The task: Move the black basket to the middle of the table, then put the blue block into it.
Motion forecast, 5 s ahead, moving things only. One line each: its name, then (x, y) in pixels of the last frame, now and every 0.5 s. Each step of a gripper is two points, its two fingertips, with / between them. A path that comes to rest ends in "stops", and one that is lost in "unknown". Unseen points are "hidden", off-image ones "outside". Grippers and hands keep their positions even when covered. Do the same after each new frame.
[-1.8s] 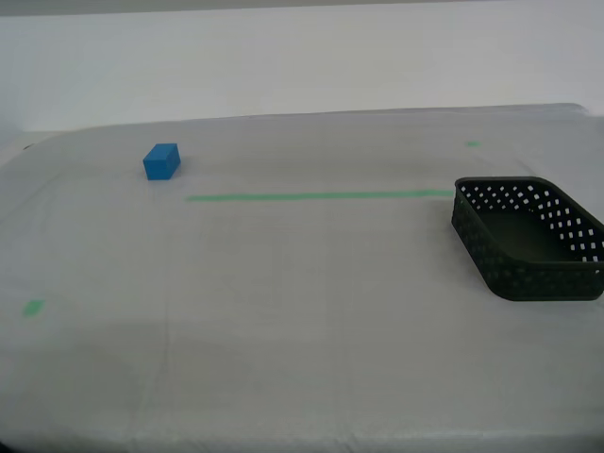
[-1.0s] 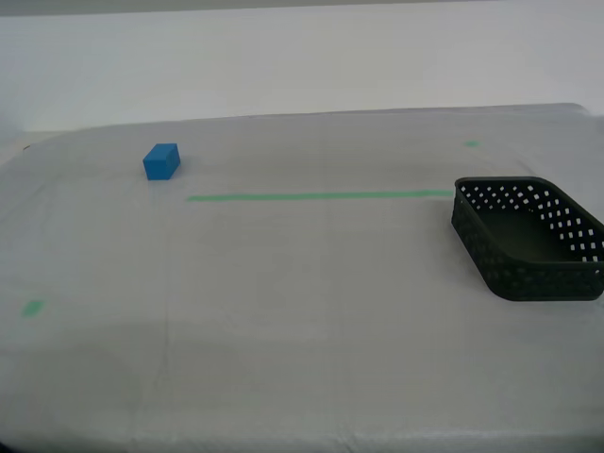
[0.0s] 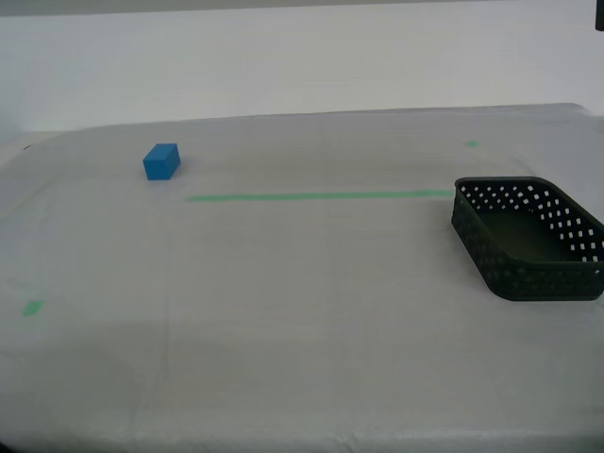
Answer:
right gripper: outside outside (560, 133)/(602, 129) (548, 166)/(601, 161) (537, 199)/(598, 193) (532, 217)/(596, 211) (531, 227)/(594, 221) (530, 237)/(592, 231) (536, 236)/(584, 231) (545, 232)/(574, 229) (553, 228)/(564, 226)

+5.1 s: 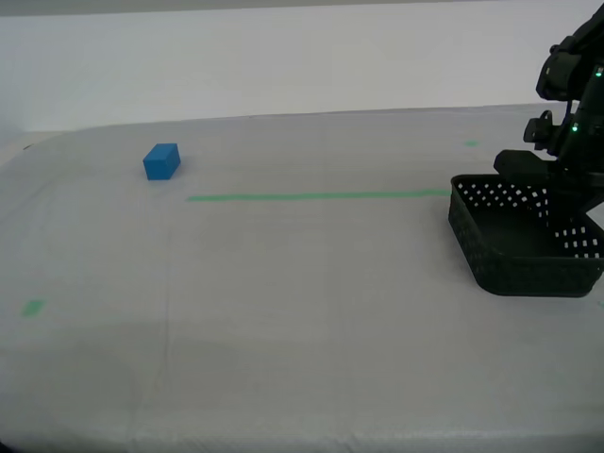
black perforated basket: (526, 234) (530, 210) (517, 176) (473, 137) (430, 90) (394, 61) (364, 78) (341, 116) (318, 154) (316, 173) (316, 179)
right gripper: (555, 227)/(562, 226) (560, 199)/(567, 197) (544, 167)/(551, 165) (500, 125)/(507, 123) (462, 77)/(469, 76) (429, 56)/(435, 56) (399, 75)/(405, 75) (377, 109)/(383, 109) (355, 143)/(361, 143) (353, 164)/(359, 164) (355, 169)/(361, 169)

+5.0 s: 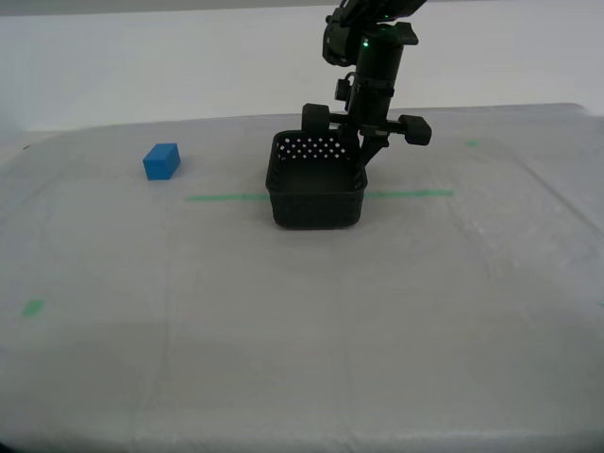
right gripper: (355, 169)/(361, 169) (359, 171)/(364, 171) (349, 174)/(373, 176) (336, 175)/(386, 178) (336, 136)/(389, 140) (370, 62)/(427, 65) (427, 14)/(491, 13) (505, 31)/(569, 29) (541, 69)/(602, 70) (538, 88)/(602, 89) (538, 90)/(602, 91)

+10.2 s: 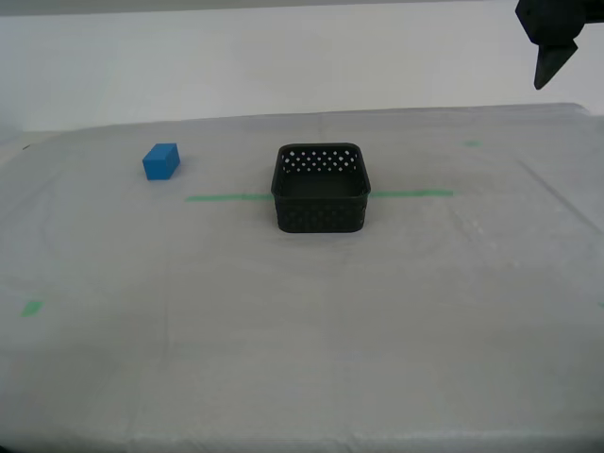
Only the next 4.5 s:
left gripper: outside outside outside (91, 25)/(143, 22) (114, 77)/(163, 71) (124, 106)/(171, 100) (131, 127)/(176, 121) (132, 135)/(176, 130) (144, 152)/(187, 147) (141, 163)/(184, 161)

